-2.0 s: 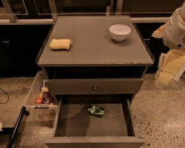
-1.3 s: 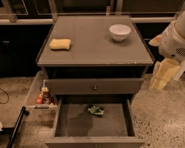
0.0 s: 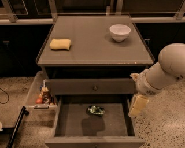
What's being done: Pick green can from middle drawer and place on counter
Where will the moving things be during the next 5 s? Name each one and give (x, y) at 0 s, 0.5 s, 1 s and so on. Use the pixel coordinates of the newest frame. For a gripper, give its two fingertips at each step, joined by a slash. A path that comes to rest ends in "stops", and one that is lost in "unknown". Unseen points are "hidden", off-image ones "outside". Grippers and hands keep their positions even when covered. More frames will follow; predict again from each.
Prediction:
robot gripper: (130, 75)/(131, 116) (126, 83)/(124, 120) (120, 89)/(117, 125) (116, 93)/(112, 127) (113, 95)/(109, 129) (109, 96)/(104, 128) (106, 98)/(100, 127) (103, 98)/(98, 126) (101, 99)/(97, 125) stops

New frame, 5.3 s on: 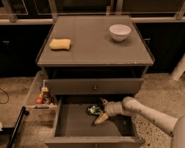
crushed green can: (96, 111) (96, 111) (96, 110) (96, 111) (96, 113) (97, 114) (100, 112) (103, 108) (106, 103) (106, 98) (105, 91)
robot gripper: (100, 98)/(95, 123) (98, 102)/(95, 119) (96, 105)/(94, 114) (96, 106)/(94, 116) (96, 107)/(94, 117) (97, 108)/(95, 118) (100, 107)/(98, 118) (103, 102)/(101, 113) (106, 97)/(104, 108) (105, 91)/(104, 104) (103, 84)/(103, 99)

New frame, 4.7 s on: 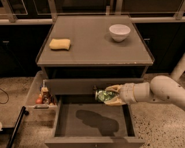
crushed green can: (106, 96) (104, 86) (103, 71) (102, 59) (101, 51) (98, 44) (97, 41) (99, 41) (101, 42) (99, 43) (99, 43)
robot gripper: (105, 89)/(104, 103) (103, 79)/(102, 93) (101, 62)/(101, 78) (100, 51)/(99, 67) (99, 44)/(98, 58) (97, 37)/(96, 50) (96, 33)/(95, 45) (99, 34)/(97, 45) (101, 34)/(98, 45) (99, 36)/(96, 46) (99, 36)/(96, 46)

